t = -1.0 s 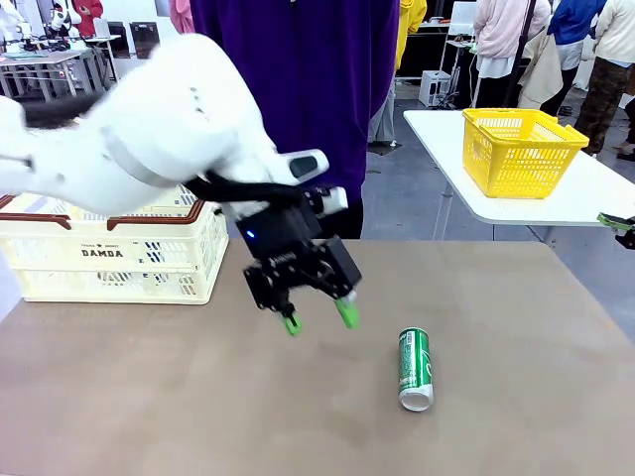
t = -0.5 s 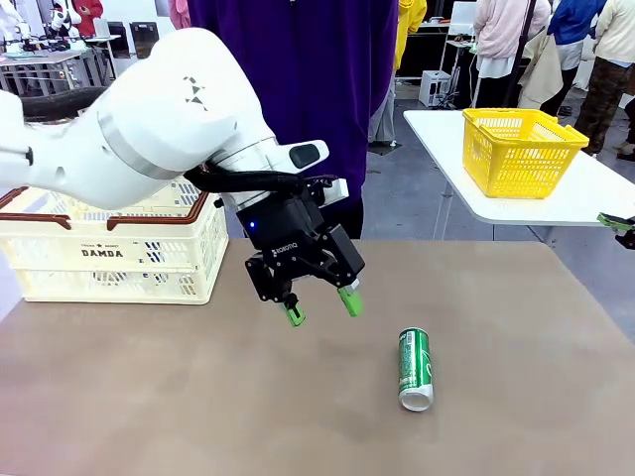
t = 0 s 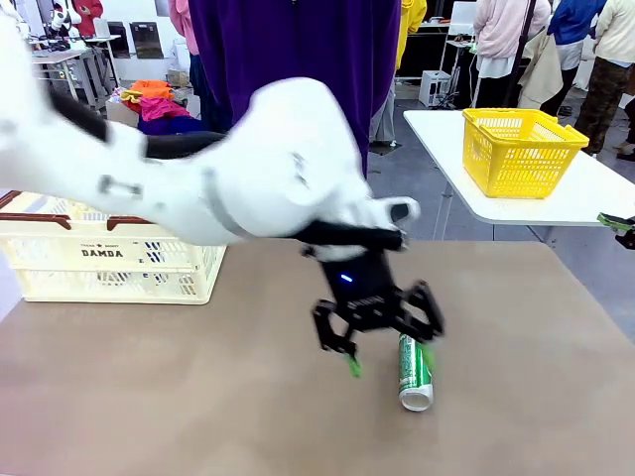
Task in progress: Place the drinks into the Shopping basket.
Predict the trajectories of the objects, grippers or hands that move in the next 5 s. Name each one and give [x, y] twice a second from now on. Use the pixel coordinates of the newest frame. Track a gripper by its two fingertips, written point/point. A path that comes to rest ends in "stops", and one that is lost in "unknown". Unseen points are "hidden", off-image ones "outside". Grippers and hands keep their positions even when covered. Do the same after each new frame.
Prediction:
green soda can: [416, 369] [416, 369] [418, 371] [418, 371] [419, 371] [417, 370] [418, 341] [411, 311] [357, 285] [246, 212] [135, 138]
robot's left gripper: [424, 362]/[359, 368] [447, 384]/[387, 381] [458, 389]/[402, 385] [444, 385]/[391, 379] [438, 383]/[394, 378] [432, 383]/[401, 378] [436, 354]/[403, 350] [433, 322]/[385, 315] [432, 331]/[384, 324] [416, 300]/[371, 295] [199, 118]/[167, 127]

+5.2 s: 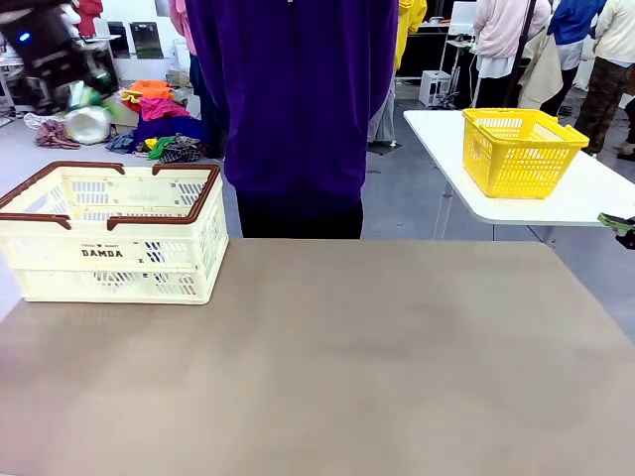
green soda can: [91, 109] [38, 145] [46, 143] [73, 174] [75, 187] [75, 201] [72, 207] hidden hidden hidden hidden
robot's left gripper: [124, 117]/[93, 126] [63, 155]/[29, 166] [74, 152]/[41, 162] [91, 187]/[65, 186] [94, 199]/[71, 199] [92, 212]/[69, 212] [97, 216]/[70, 216] [103, 208]/[62, 208] [100, 183]/[57, 190] [22, 120]/[6, 168] outside/[6, 178]

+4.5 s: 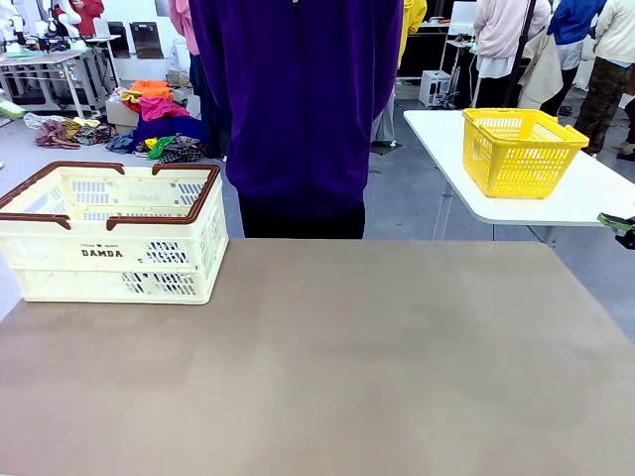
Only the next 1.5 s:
robot's left gripper: [22, 120]/[6, 168] outside/[6, 178] outside outside

